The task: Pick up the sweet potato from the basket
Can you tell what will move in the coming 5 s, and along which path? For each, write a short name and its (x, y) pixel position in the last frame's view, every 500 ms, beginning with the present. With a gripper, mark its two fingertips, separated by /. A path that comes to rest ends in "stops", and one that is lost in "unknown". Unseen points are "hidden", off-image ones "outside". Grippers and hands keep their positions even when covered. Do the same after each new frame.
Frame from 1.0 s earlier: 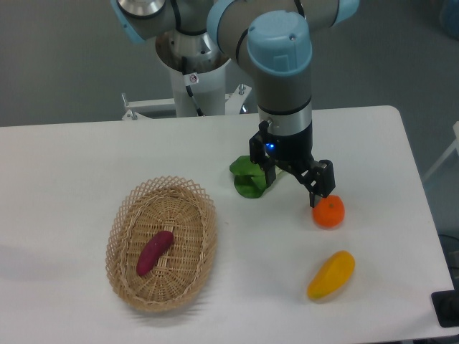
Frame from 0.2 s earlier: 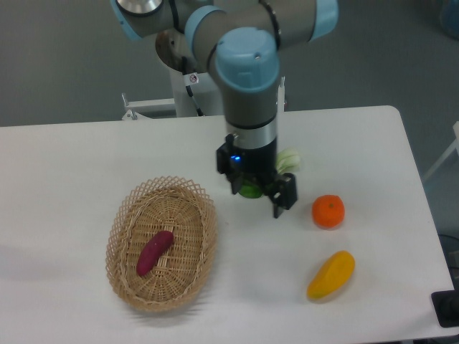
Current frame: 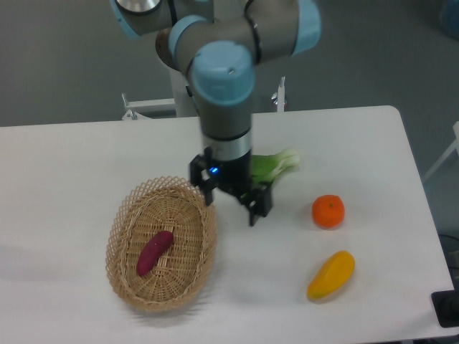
purple sweet potato: (154, 252) (154, 252) (154, 252) (154, 252) (155, 258) (155, 258) (197, 243) (245, 227) (293, 211) (302, 207) (306, 206)
gripper: (252, 219)/(211, 199) (200, 242)/(161, 227) (188, 245)/(152, 229) (177, 248)/(144, 230) (168, 251)/(153, 242) (166, 251)/(155, 245) (179, 249)/(168, 242) (254, 231)/(242, 225) (306, 202)/(293, 195) (315, 199)/(302, 193) (317, 199)/(304, 193)

